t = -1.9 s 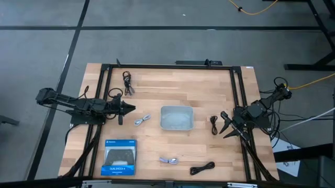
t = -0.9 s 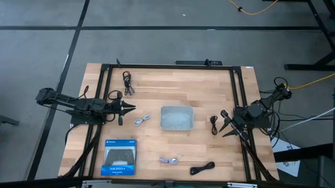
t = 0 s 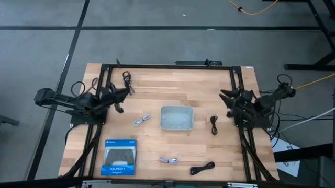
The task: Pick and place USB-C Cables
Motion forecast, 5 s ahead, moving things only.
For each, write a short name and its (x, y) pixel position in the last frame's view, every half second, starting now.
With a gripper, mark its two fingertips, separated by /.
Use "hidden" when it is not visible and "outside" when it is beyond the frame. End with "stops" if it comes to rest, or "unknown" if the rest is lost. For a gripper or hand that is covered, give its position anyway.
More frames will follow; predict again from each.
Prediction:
small black coiled cable: (214, 125) (214, 125) (214, 125) (215, 125) (217, 125) (207, 109) (186, 102) (176, 104) (175, 104) (174, 105) (175, 111)
robot's left gripper: (131, 88)/(131, 89) (138, 82)/(138, 83) (138, 81)/(138, 81) (138, 81)/(138, 82) (138, 81)/(138, 82) (139, 81)/(140, 81) (162, 90)/(163, 91) (172, 102)/(172, 103) stops
robot's right gripper: (219, 94)/(221, 90) (212, 110)/(215, 108) (213, 125)/(217, 125) (213, 125)/(217, 125) (215, 125)/(216, 125) (213, 107)/(215, 107) (182, 104)/(182, 103) (178, 107)/(179, 105) (178, 106)/(178, 105) (178, 107)/(178, 106) (178, 112)/(179, 109)

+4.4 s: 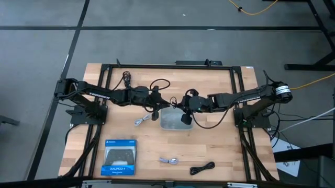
small black coiled cable: (174, 103) (175, 110) (176, 116) stops
robot's left gripper: (171, 104)/(171, 105) (171, 104)/(171, 105) (170, 104)/(171, 106) (162, 105)/(162, 106) (148, 108)/(149, 109) (145, 118)/(146, 120) (142, 116)/(144, 120) (141, 118)/(142, 121) (145, 107)/(146, 108) (179, 106)/(179, 107) (176, 113)/(176, 116)
robot's right gripper: (178, 107)/(178, 106) (178, 111)/(178, 110) (178, 113)/(179, 108) (198, 91)/(201, 87) (210, 88)/(214, 85) (210, 88)/(214, 85) (211, 88)/(215, 85) (211, 89)/(215, 86) (213, 89)/(217, 86) (215, 89)/(219, 86) (216, 89)/(220, 86)

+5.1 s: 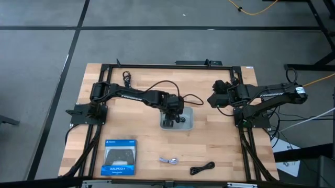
robot's left gripper: (176, 112)/(175, 117) (165, 104)/(165, 109) (145, 95)/(145, 101) (152, 128)/(152, 133) (160, 134)/(158, 139) (165, 141)/(162, 147) (163, 147)/(160, 152) (174, 155)/(172, 160) (173, 157)/(171, 162) (167, 160)/(166, 165) (170, 156)/(170, 156)
robot's right gripper: (216, 89)/(220, 86) (216, 89)/(220, 86) (216, 89)/(220, 86) (218, 90)/(222, 87) (219, 98)/(222, 95) (219, 112)/(222, 109) (212, 141)/(215, 138) (209, 168)/(210, 163) (207, 165)/(209, 160) stops

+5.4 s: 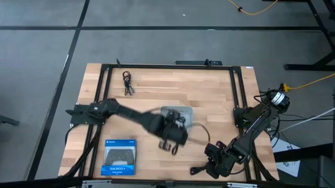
long black bundled cable: (202, 168) (202, 168) (202, 168) (202, 168) (202, 168) (202, 168) (202, 168) (202, 168) (202, 168) (201, 167) (195, 162)
robot's left gripper: (175, 129)/(175, 129) (177, 109)/(177, 109) (176, 122)/(176, 122) (174, 124)/(174, 125) (177, 120)/(177, 122) (180, 144)/(180, 146) (168, 154)/(167, 157) (166, 149)/(165, 151) (164, 147)/(164, 149) (164, 147)/(164, 149) (166, 145)/(165, 147)
robot's right gripper: (207, 164)/(209, 160) (206, 163)/(208, 159) (206, 163)/(208, 159) (206, 163)/(208, 159) (206, 163)/(208, 159) (206, 163)/(208, 159) (210, 168)/(211, 163) (212, 173)/(212, 173) (218, 176)/(218, 176) (210, 173)/(210, 173) (196, 157)/(196, 157)

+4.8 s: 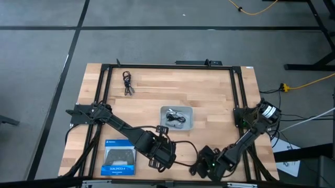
long black bundled cable: (198, 164) (190, 158) (189, 157) (189, 157) (189, 157) (184, 153) (180, 150) stops
robot's left gripper: (166, 145)/(165, 147) (166, 144)/(166, 147) (166, 144)/(166, 147) (167, 143)/(166, 146) (167, 143)/(166, 146) (167, 143)/(166, 145) (167, 141)/(167, 143) (171, 143)/(170, 145) (175, 142)/(175, 145) (181, 148)/(181, 152) (177, 145)/(178, 150)
robot's right gripper: (201, 163)/(201, 163) (192, 152)/(192, 152) (194, 167)/(194, 167) (187, 162)/(187, 162) (196, 165)/(196, 165) (188, 163)/(188, 163) (181, 157)/(181, 157) (206, 159)/(207, 159) (221, 157)/(221, 157) (223, 153)/(224, 153) (223, 153)/(223, 153)

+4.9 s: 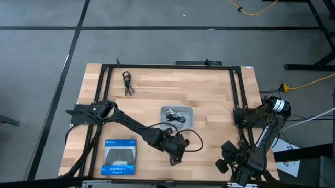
long black bundled cable: (180, 150) (180, 150) (180, 151) (181, 151) hidden hidden hidden hidden (174, 121) stops
robot's left gripper: (178, 145)/(180, 150) (176, 150)/(178, 154) (176, 153)/(178, 157) (177, 157)/(177, 157) (176, 129)/(176, 129) (169, 118)/(169, 118) (170, 118)/(170, 121) (169, 109)/(169, 113) (165, 109)/(165, 113) (165, 112)/(164, 115) (150, 81)/(150, 85)
robot's right gripper: (223, 153)/(223, 153) (223, 152)/(223, 152) (223, 152)/(223, 152) (223, 152)/(223, 152) (222, 153)/(223, 152) (222, 153)/(222, 153) (222, 153)/(222, 153) (221, 156)/(221, 156) (215, 163)/(216, 163) (209, 152)/(209, 152) (208, 126)/(209, 126)

